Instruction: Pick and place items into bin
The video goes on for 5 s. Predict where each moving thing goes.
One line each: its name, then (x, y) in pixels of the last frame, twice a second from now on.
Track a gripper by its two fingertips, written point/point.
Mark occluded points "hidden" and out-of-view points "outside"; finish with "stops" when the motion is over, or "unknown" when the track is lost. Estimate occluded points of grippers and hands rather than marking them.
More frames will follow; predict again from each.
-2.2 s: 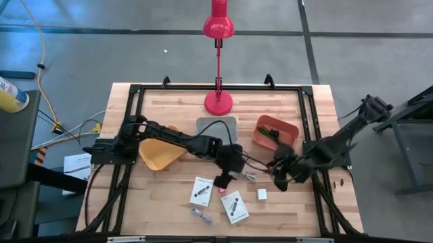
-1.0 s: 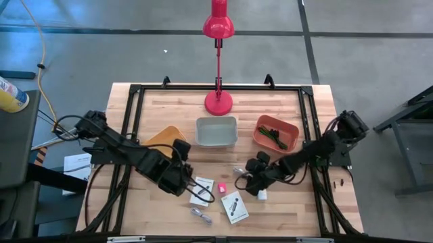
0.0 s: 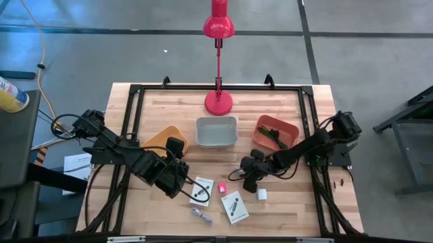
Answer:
grey coiled cable: (245, 175) hidden hidden hidden (279, 131) hidden hidden (275, 128) stops
robot's left gripper: (183, 155)/(181, 164) (183, 155)/(181, 163) (184, 155)/(182, 162) (184, 154)/(182, 161) (186, 152)/(185, 159) (188, 155)/(187, 162) (187, 158)/(186, 165) (184, 170)/(182, 177) (196, 199)/(192, 205) (202, 212)/(197, 218) (202, 214)/(198, 220)
robot's right gripper: (241, 176)/(242, 171) (240, 171)/(241, 169) (241, 171)/(242, 169) (254, 155)/(254, 153) (278, 130)/(279, 129) (276, 128)/(278, 127) (275, 128)/(278, 127) (269, 127)/(275, 121) (270, 142)/(272, 134) (271, 166)/(270, 159) (271, 181)/(271, 174)

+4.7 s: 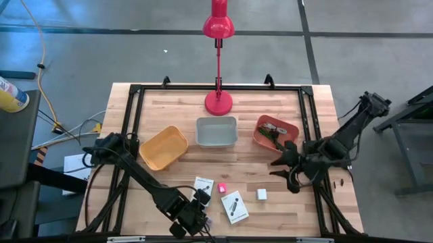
lavender coiled cable: (202, 215) hidden hidden hidden hidden (227, 211) (248, 173) (250, 169) (246, 173) stops
robot's left gripper: (201, 215)/(197, 221) (202, 213)/(199, 219) (204, 212)/(200, 218) (204, 215)/(202, 218) (204, 220)/(204, 221) (221, 206)/(221, 206) (243, 176)/(243, 177) (247, 170)/(247, 171) (248, 168)/(245, 177) (242, 175)/(236, 185) (221, 168)/(215, 177)
robot's right gripper: (270, 172)/(270, 166) (272, 183)/(272, 176) (273, 192)/(273, 186) (273, 193)/(273, 187) (274, 191)/(274, 185) (274, 190)/(274, 184) (274, 189)/(274, 183) (274, 187)/(274, 182) (273, 184)/(274, 178) (262, 175)/(263, 170) (253, 179)/(254, 174)

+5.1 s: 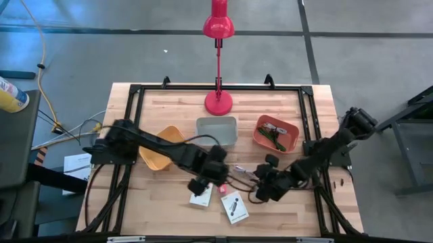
lavender coiled cable: (246, 173) (246, 173) (246, 173) (246, 173) (246, 172) hidden (254, 162) (268, 138) hidden hidden hidden
robot's left gripper: (218, 167)/(212, 176) (187, 150)/(185, 161) (173, 141)/(173, 152) (173, 139)/(173, 150) (174, 139)/(175, 150) (175, 139)/(175, 150) (175, 139)/(176, 150) (175, 138)/(176, 149) stops
robot's right gripper: (251, 178)/(252, 173) (245, 173)/(246, 168) (243, 172)/(244, 166) (241, 173)/(243, 167) (242, 169)/(242, 167) (242, 168)/(242, 166) (244, 161)/(245, 160) (268, 137)/(269, 135) (277, 127)/(278, 126) (274, 129)/(275, 128) (269, 132)/(275, 128)

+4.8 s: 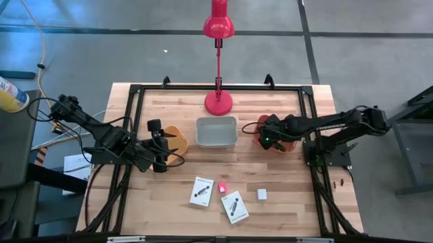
white charger cube: (262, 194) (262, 194) (262, 194) (262, 194) (262, 194) (262, 194) (262, 194) (262, 194) (258, 187) (252, 178) (247, 169)
robot's left gripper: (177, 137)/(178, 148) (179, 146)/(178, 158) (184, 158)/(182, 169) (190, 162)/(187, 172) stops
robot's right gripper: (270, 131)/(275, 128) (268, 131)/(274, 126) (255, 144)/(258, 138) (264, 180)/(265, 173) (264, 200)/(264, 188) (261, 200)/(262, 188) (262, 200)/(262, 187) (263, 201)/(262, 189) (262, 201)/(261, 188) (254, 189)/(255, 179) (247, 174)/(251, 167)

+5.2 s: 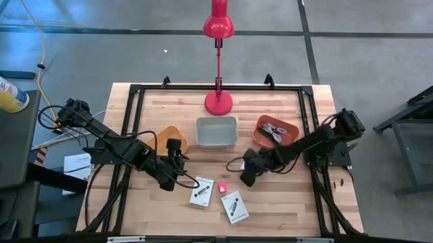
white charger cube: (245, 166) (241, 171) (239, 174) stops
robot's right gripper: (244, 173)/(249, 166) (239, 175)/(245, 169) (239, 172)/(243, 165) (240, 184)/(236, 175) (241, 180)/(236, 171) (240, 181)/(234, 171) (242, 178)/(239, 168) (238, 180)/(236, 171) stops

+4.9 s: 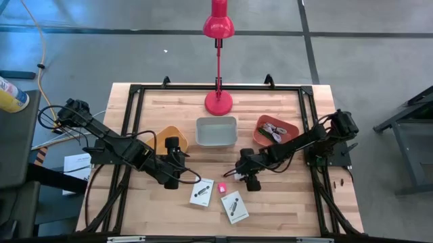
white charger cube: (239, 175) (238, 176) (238, 177) (236, 178) (236, 178) (236, 178) (236, 177) (237, 177) (238, 175) (230, 174) (221, 145)
robot's right gripper: (240, 179)/(238, 172) (240, 181)/(238, 173) (238, 181)/(237, 172) (236, 184)/(234, 175) (236, 183)/(235, 176) (236, 183)/(235, 176) (236, 183)/(235, 176) (236, 183)/(236, 176) (237, 181)/(236, 174) (230, 181)/(229, 174) (216, 150)/(217, 141)

